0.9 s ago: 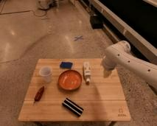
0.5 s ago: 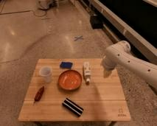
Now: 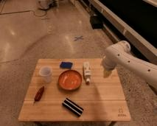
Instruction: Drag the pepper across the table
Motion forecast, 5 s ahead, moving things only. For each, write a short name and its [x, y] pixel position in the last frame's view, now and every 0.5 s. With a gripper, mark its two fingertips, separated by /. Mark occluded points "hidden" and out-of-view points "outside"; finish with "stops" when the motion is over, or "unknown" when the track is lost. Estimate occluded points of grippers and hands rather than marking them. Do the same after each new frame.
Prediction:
robot's right gripper: [103, 77]/[99, 64] [103, 77]/[99, 64] [103, 77]/[99, 64] [102, 77]/[98, 64] [89, 79]/[83, 66] [75, 83]/[64, 72] [64, 88]/[52, 80] [60, 93]/[47, 86] [60, 93]/[47, 86] [55, 92]/[42, 86] [49, 90]/[36, 85]

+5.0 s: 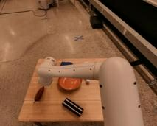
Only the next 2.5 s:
dark red pepper: [40, 94] [40, 94] [39, 94] [37, 95] [37, 96] [39, 98]
robot's right gripper: [49, 90]/[36, 85] [46, 88]/[33, 84] [45, 90]/[32, 87] [39, 90]/[35, 89] [36, 89]/[35, 89] [38, 92]/[37, 91]

